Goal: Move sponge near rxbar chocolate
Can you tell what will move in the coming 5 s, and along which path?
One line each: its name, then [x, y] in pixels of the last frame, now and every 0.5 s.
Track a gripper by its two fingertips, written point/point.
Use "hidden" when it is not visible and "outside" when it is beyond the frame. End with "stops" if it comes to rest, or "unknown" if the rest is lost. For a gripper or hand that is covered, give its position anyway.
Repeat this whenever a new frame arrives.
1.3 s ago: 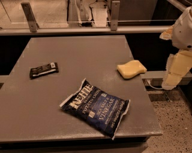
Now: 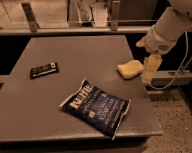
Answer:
yellow sponge: [131, 69] [131, 70] [131, 70] [129, 68] [124, 59] [117, 48] [102, 41] [86, 42] [73, 52] [66, 58] [67, 58]
robot gripper: [146, 81]/[138, 45] [141, 80]/[134, 52] [137, 79]/[131, 59] [132, 75]/[127, 60] [128, 65]/[123, 51] [120, 54]/[115, 41] [104, 48]/[101, 35] [87, 49]/[86, 37] [74, 59]/[74, 46] [67, 65]/[68, 53] [68, 65]/[68, 53]

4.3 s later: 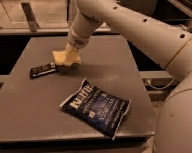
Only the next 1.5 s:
yellow sponge: [66, 58] [67, 58] [68, 62] [69, 65]
robot gripper: [67, 65]/[68, 53] [68, 65]/[68, 53] [68, 69]/[69, 51] [69, 72]/[69, 50]

